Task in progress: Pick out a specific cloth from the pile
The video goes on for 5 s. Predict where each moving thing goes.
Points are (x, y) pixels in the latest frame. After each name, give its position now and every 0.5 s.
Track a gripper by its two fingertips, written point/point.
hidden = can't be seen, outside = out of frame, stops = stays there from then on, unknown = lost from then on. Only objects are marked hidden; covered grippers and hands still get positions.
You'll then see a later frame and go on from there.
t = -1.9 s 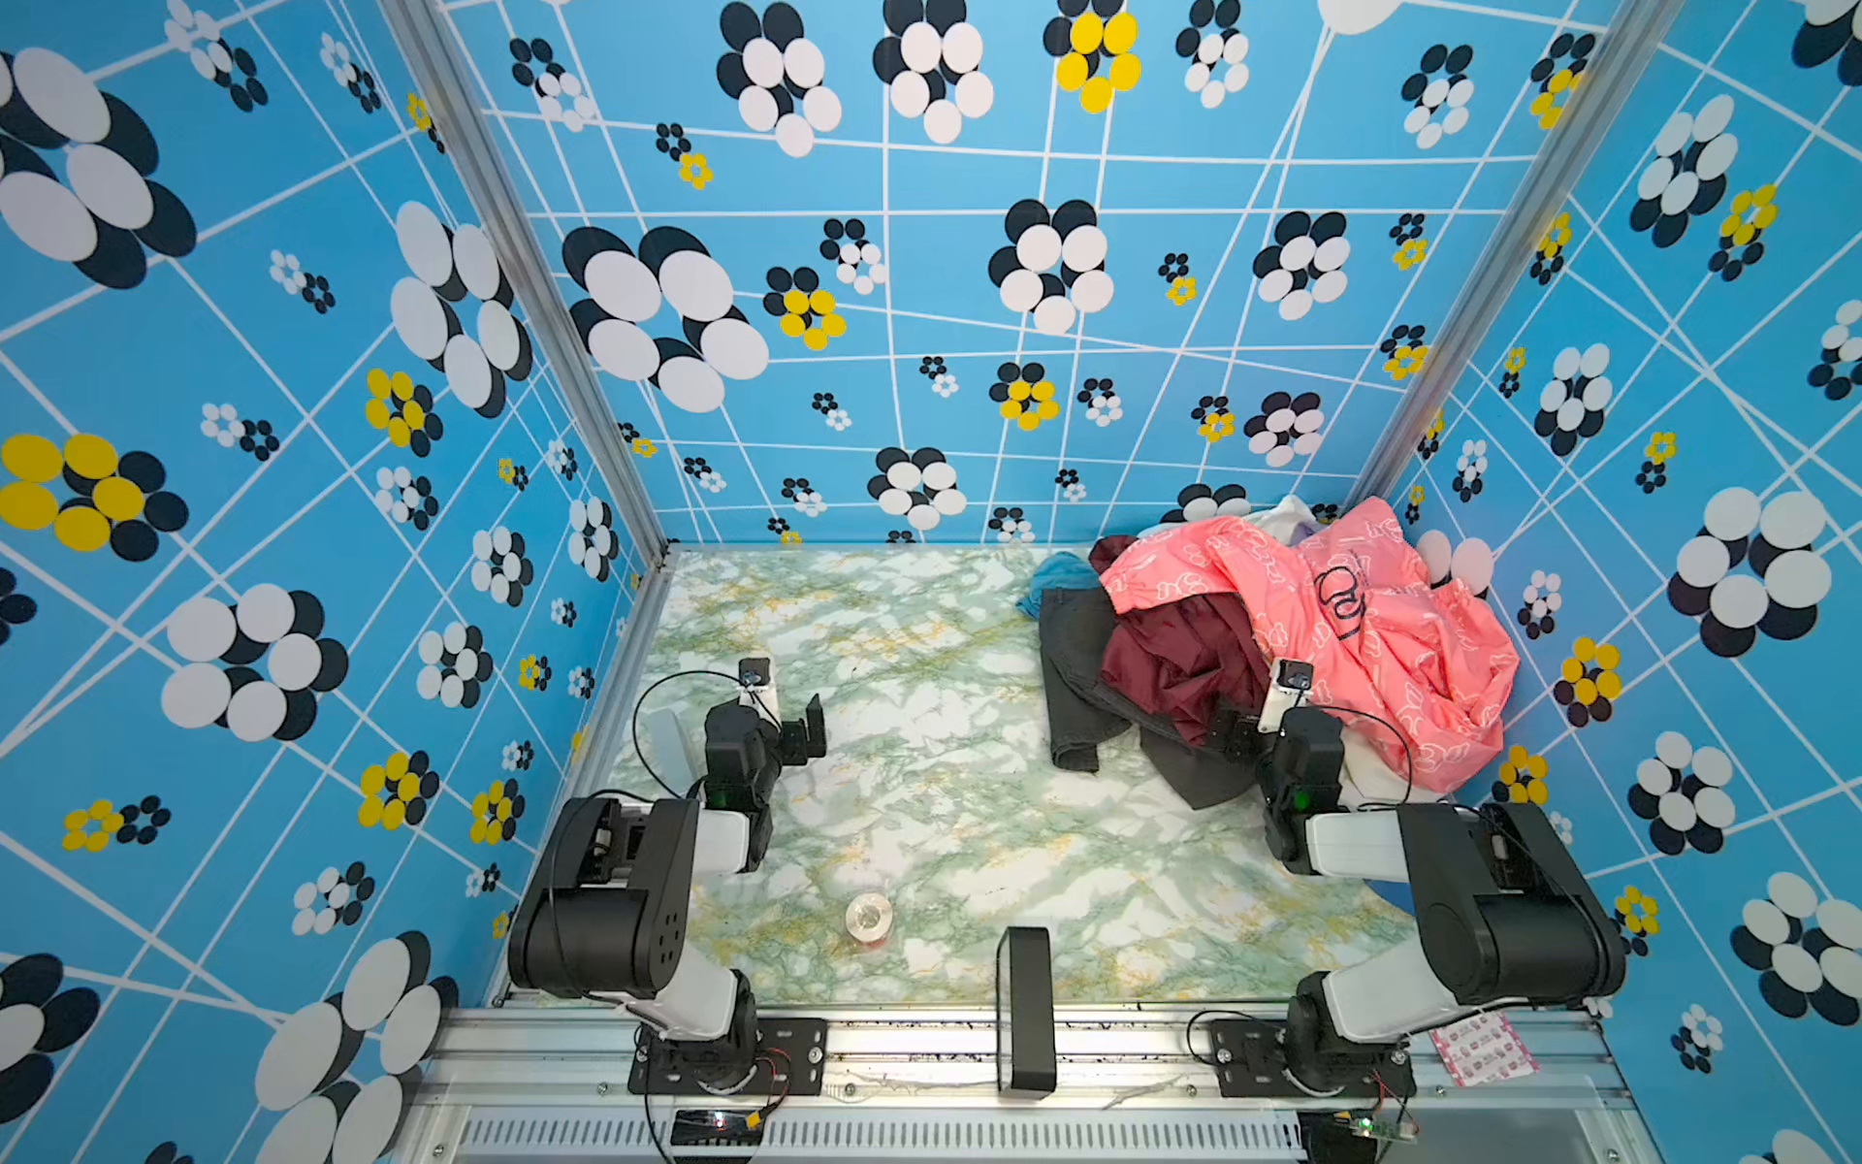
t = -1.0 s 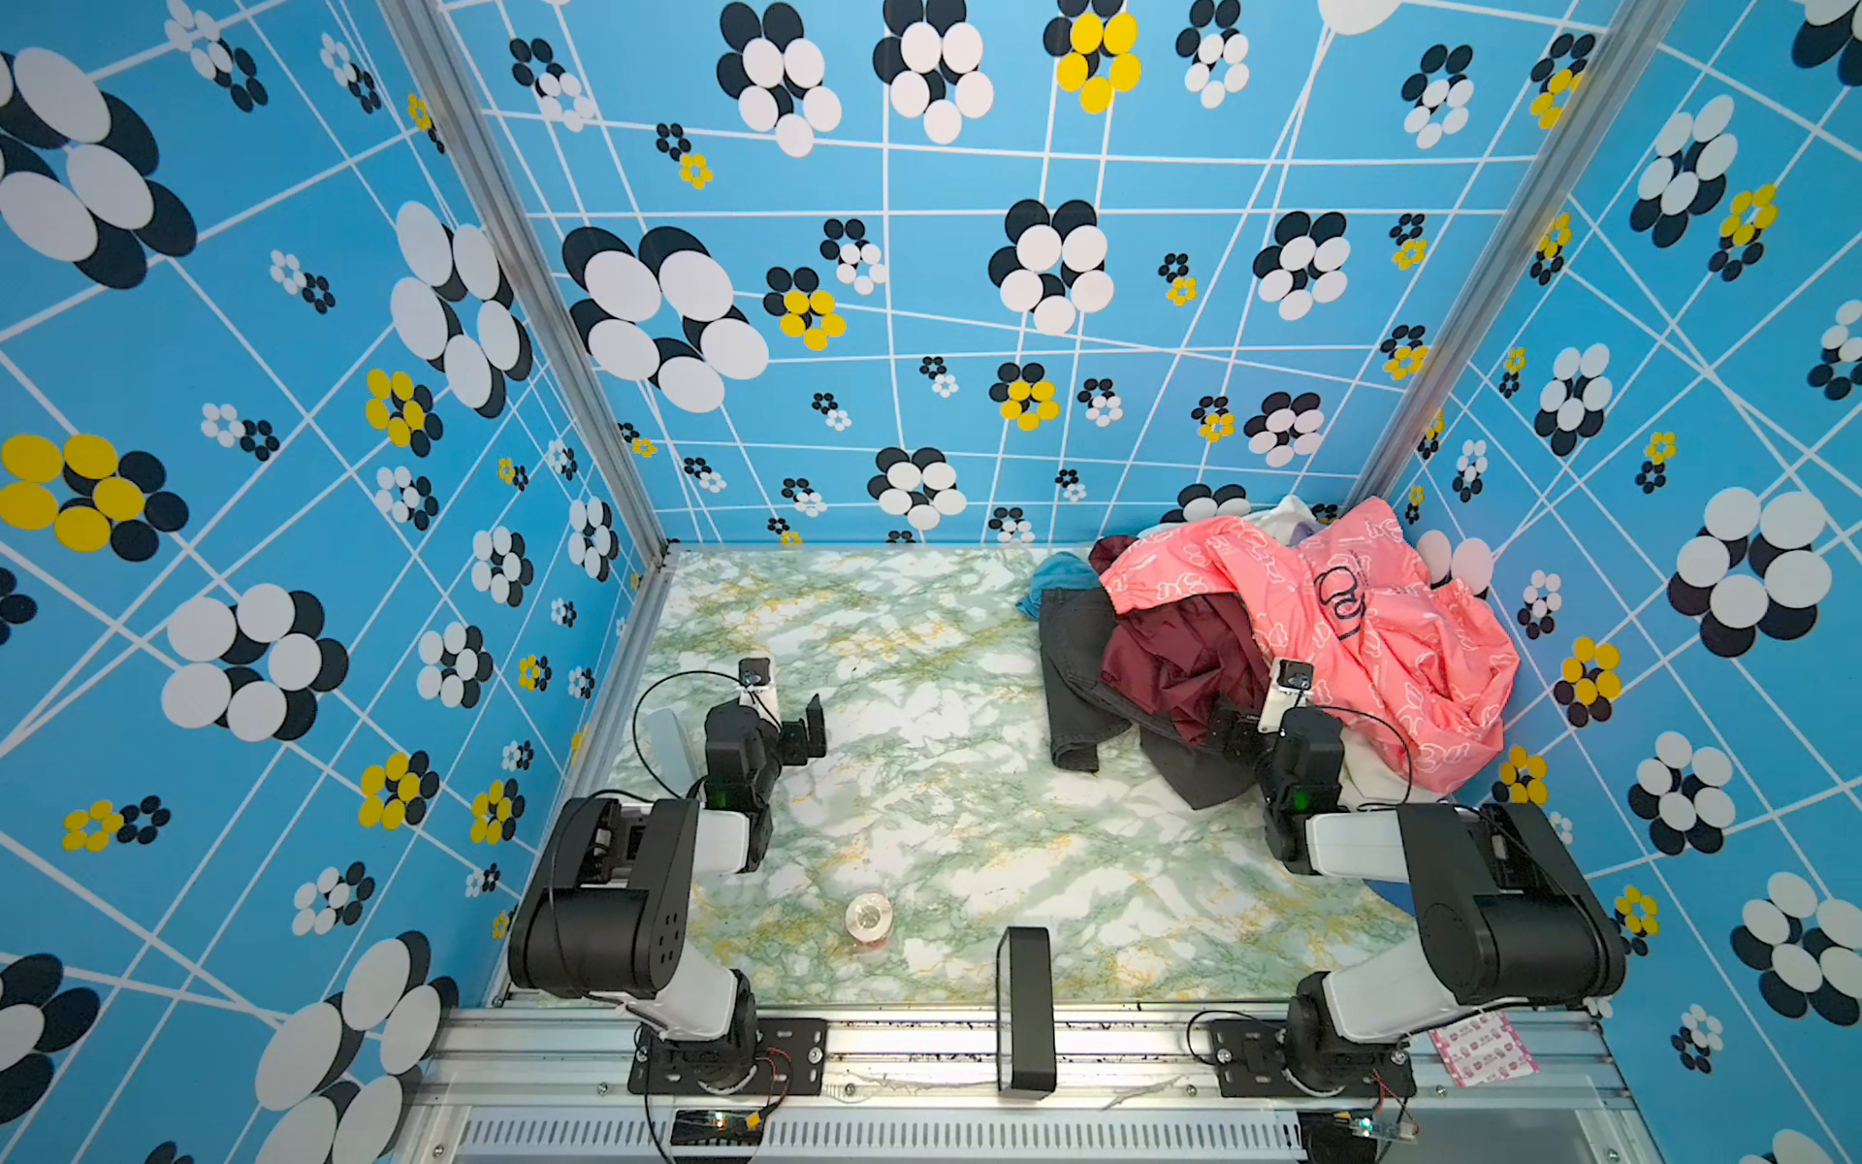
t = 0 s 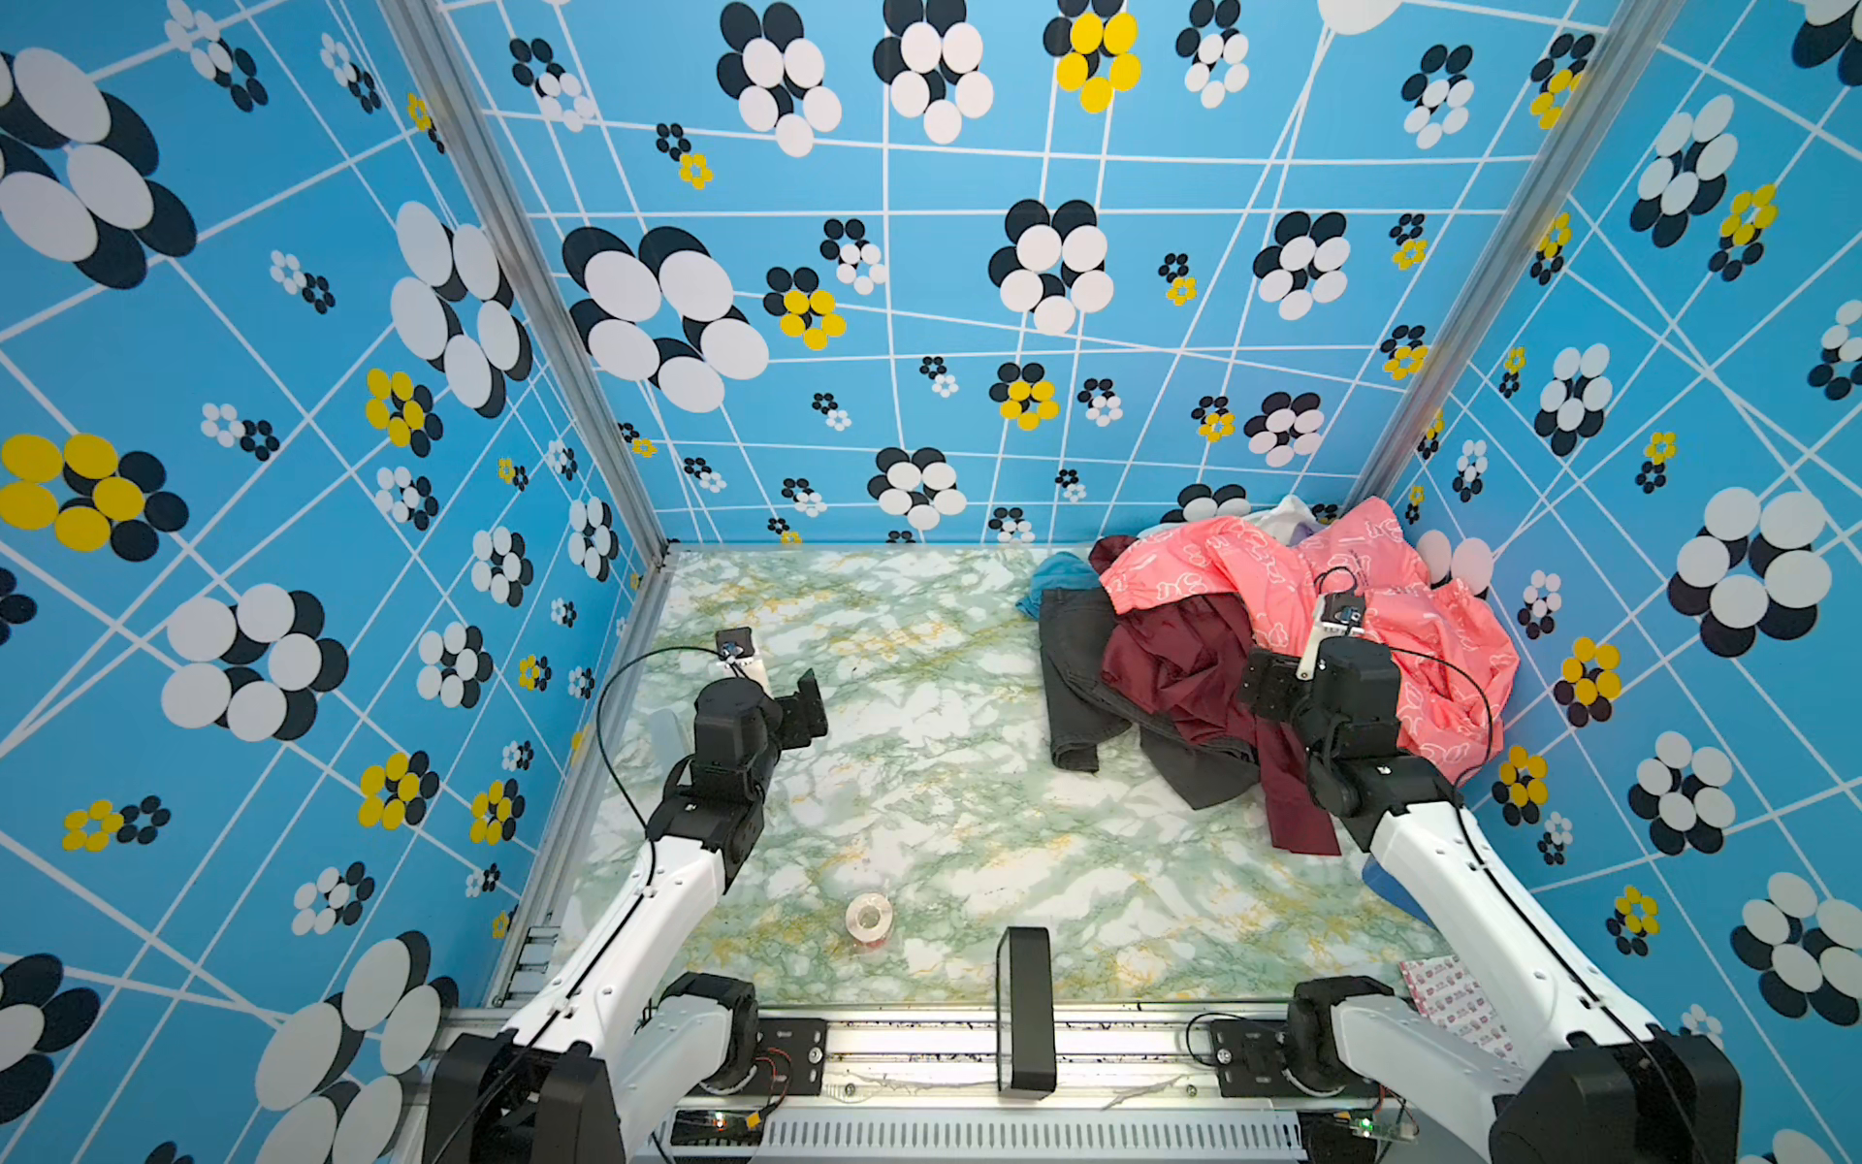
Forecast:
maroon shirt: (1202, 678) (1202, 678) (1202, 678) (1202, 678) (1204, 678) (1218, 662) (1217, 646) (1236, 633) (1256, 620) (1204, 601) (1081, 631)
left gripper: (812, 672)/(823, 727) (838, 684)/(847, 736) stops
right gripper: (1251, 652)/(1239, 704) (1158, 649)/(1158, 698) (1129, 629)/(1132, 672) (1140, 634)/(1143, 675) (1155, 651)/(1158, 670) (1207, 618)/(1207, 632) (1275, 580)/(1272, 595) (1306, 558)/(1303, 573) (1312, 546)/(1309, 561) (1301, 491)/(1295, 508) (1163, 477)/(1159, 492)

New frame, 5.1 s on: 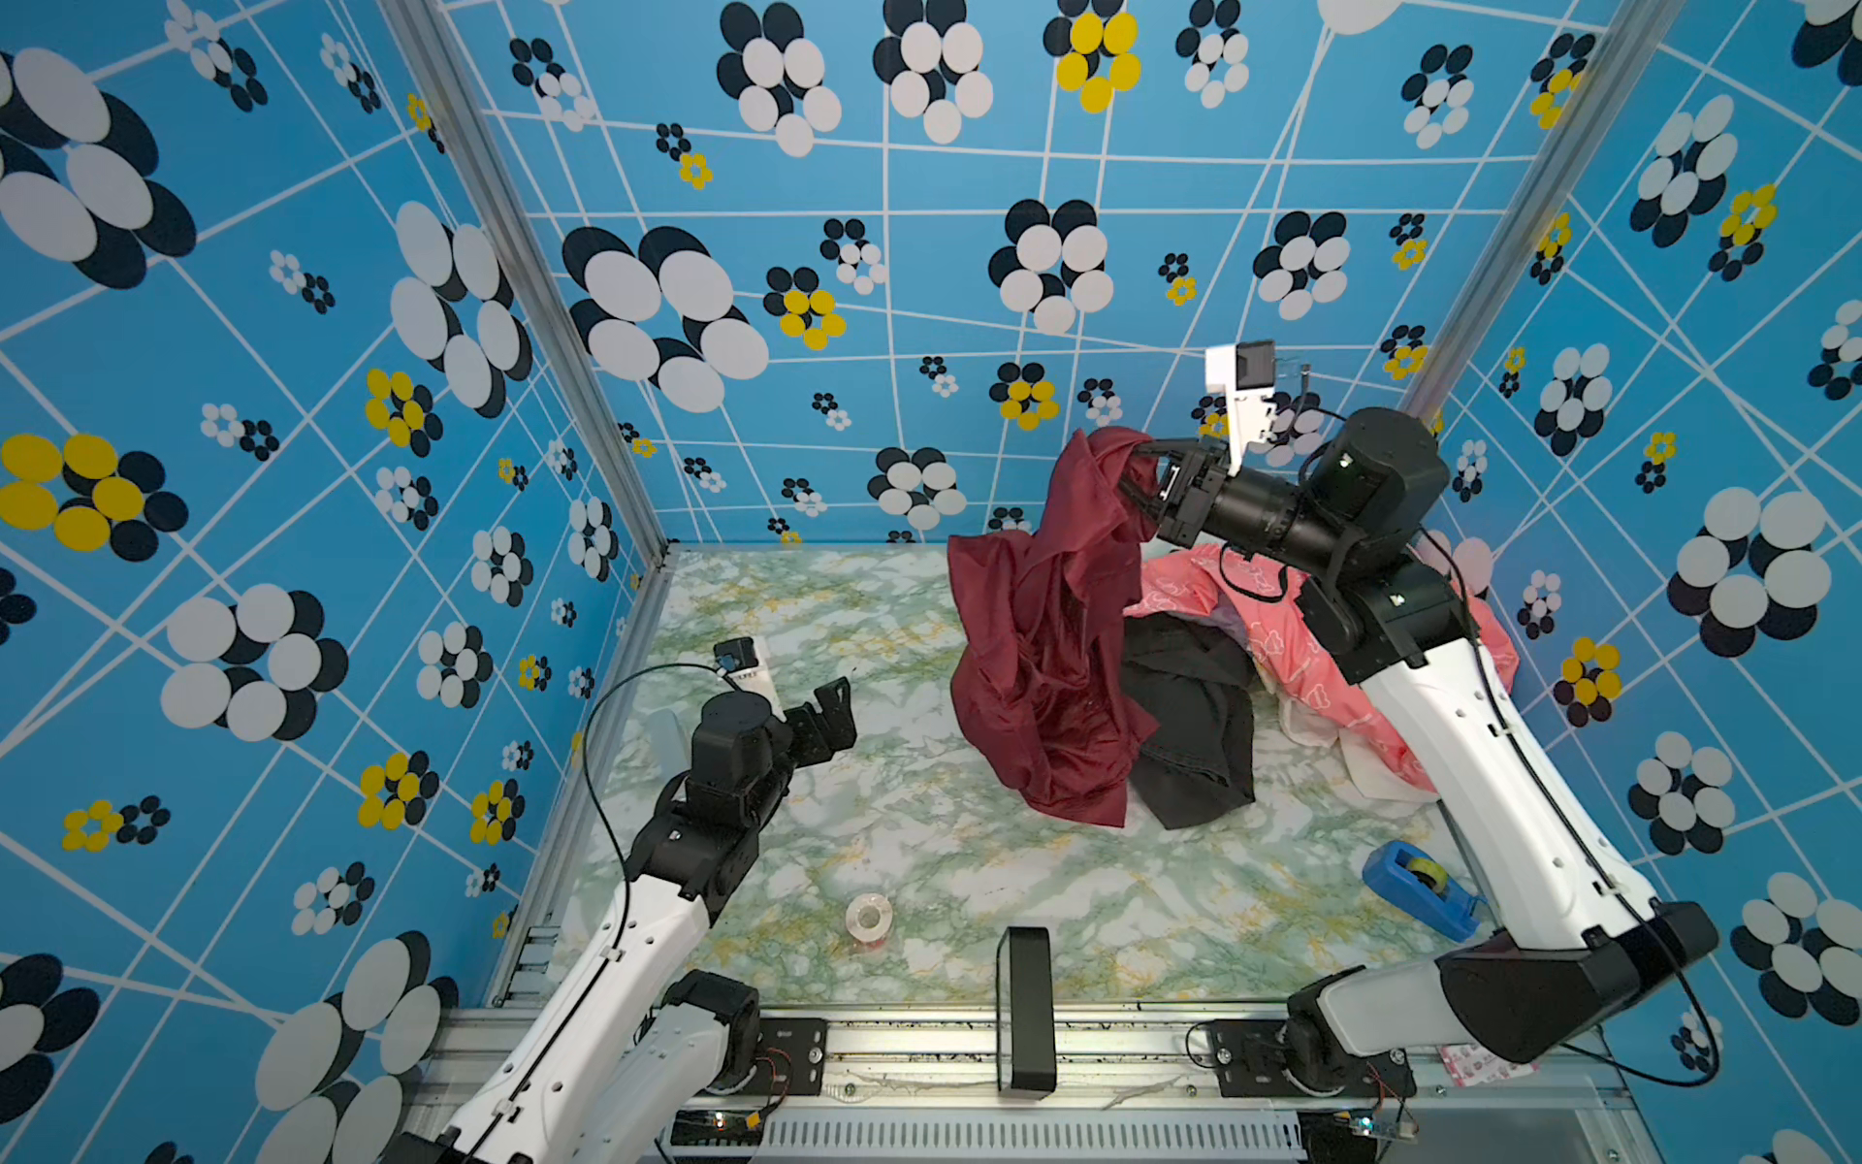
maroon shirt: (1053, 640) (1019, 660) (984, 680) (980, 684) (981, 684) (981, 684) (978, 679) (943, 643) (885, 597) (806, 582) (759, 582)
left gripper: (844, 681)/(852, 742) (856, 668)/(863, 726) (868, 655)/(874, 710) (960, 626)/(957, 675) (997, 643)/(998, 685) (982, 678)/(974, 695) (966, 647)/(960, 660) (931, 576)/(925, 588) (873, 483)/(867, 495) (818, 466)/(812, 477) (754, 466)/(748, 477)
right gripper: (1129, 477)/(1126, 492) (1076, 531)/(1074, 546) (1023, 586)/(1023, 600) (1096, 590)/(1094, 620) (1129, 604)/(1124, 641) (1145, 616)/(1139, 654) stops

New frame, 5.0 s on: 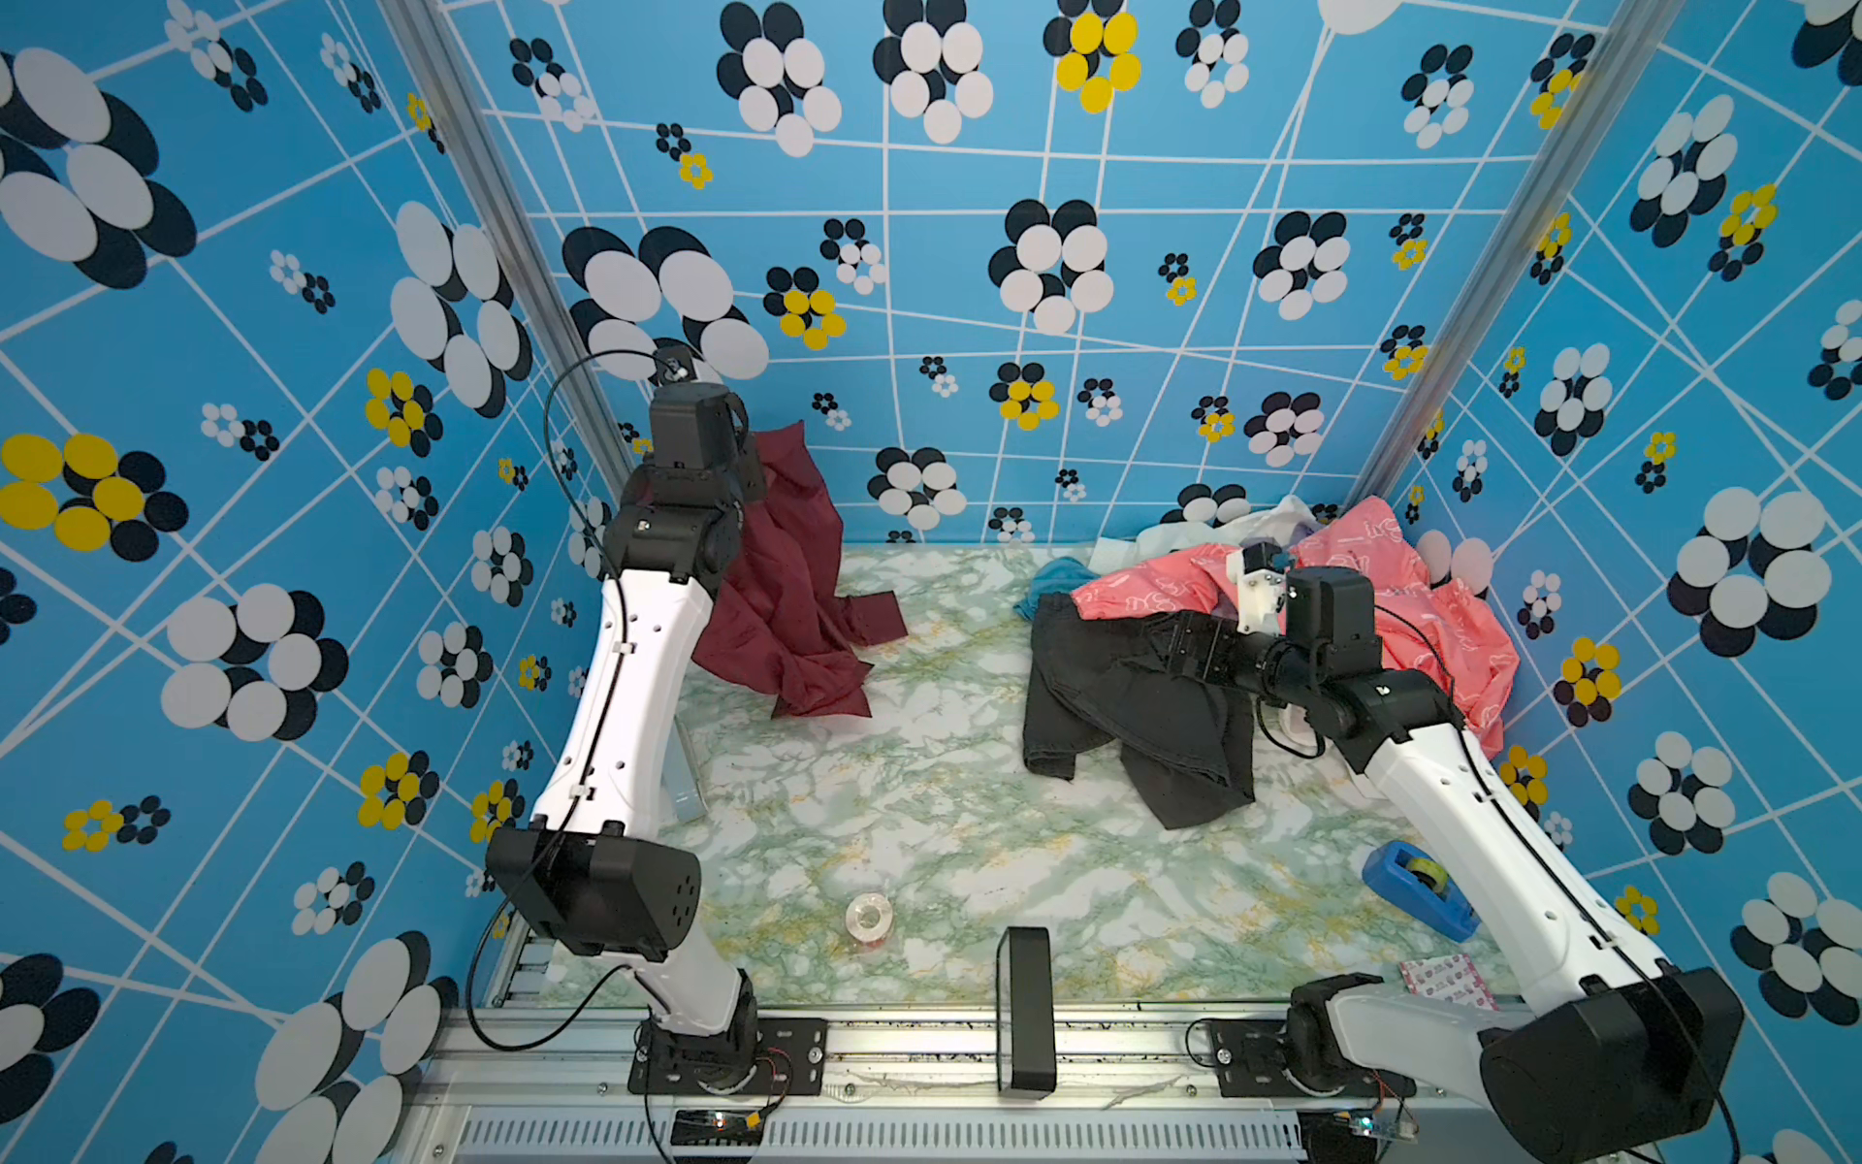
maroon shirt: (759, 582) (774, 631) (772, 647) (774, 652) stops
left gripper: (754, 466)/(748, 477) (775, 533)/(770, 545) (791, 594)/(783, 605) (835, 623)/(823, 634) (867, 629)/(838, 663) (821, 536)/(833, 584) (793, 589)/(790, 635) (817, 625)/(798, 669) (828, 611)/(817, 658) (812, 588)/(815, 643) (797, 651)/(804, 707)
right gripper: (1155, 620)/(1149, 658) (1157, 622)/(1152, 660) (1158, 623)/(1152, 661) (1158, 623)/(1152, 661) (1158, 623)/(1152, 661) (1155, 623)/(1149, 661) (1155, 623)/(1149, 661) (1155, 623)/(1149, 661) (1159, 619)/(1153, 659) (1169, 609)/(1163, 654) (1205, 625)/(1199, 674)

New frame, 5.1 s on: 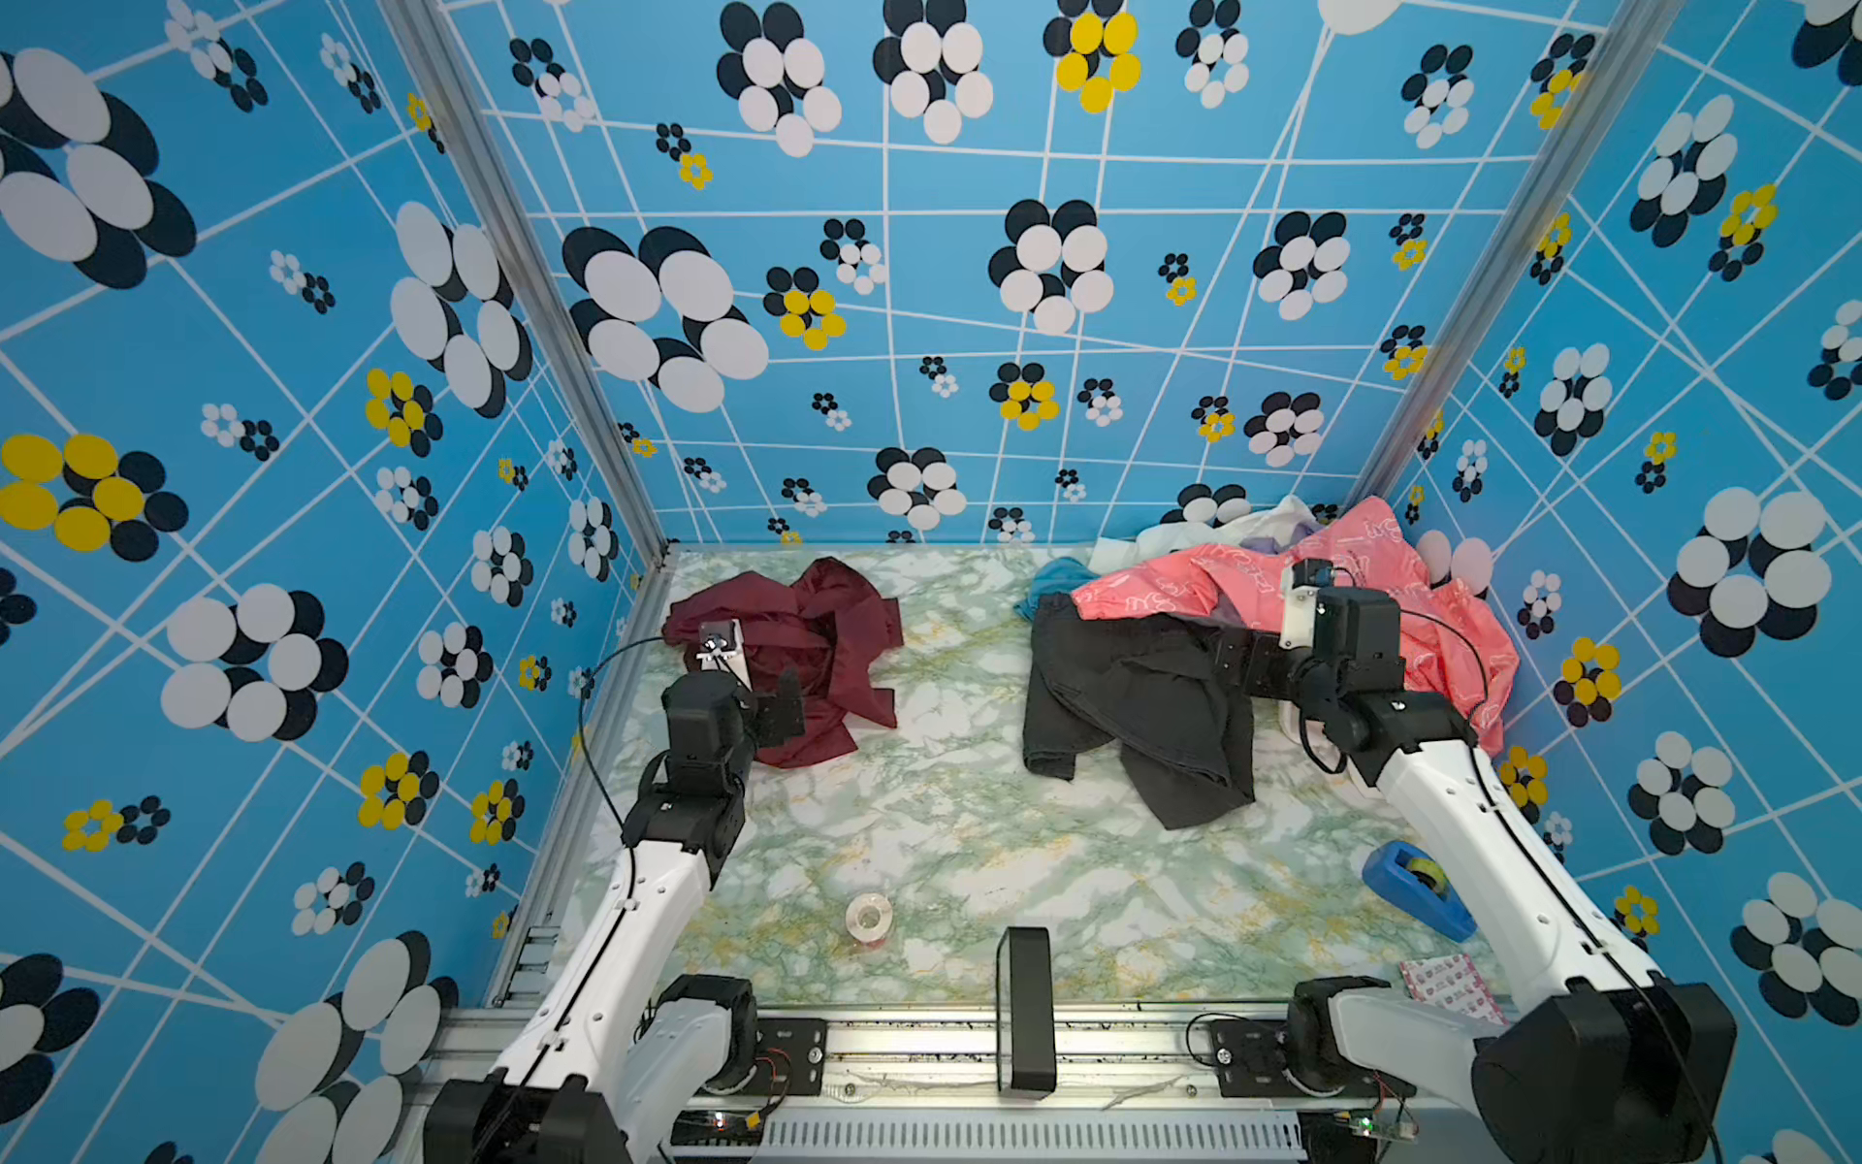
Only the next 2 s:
left gripper: (794, 675)/(800, 730) (791, 713)/(794, 760) (801, 700)/(807, 749) stops
right gripper: (1216, 631)/(1210, 681) (1216, 710)/(1207, 757) stops

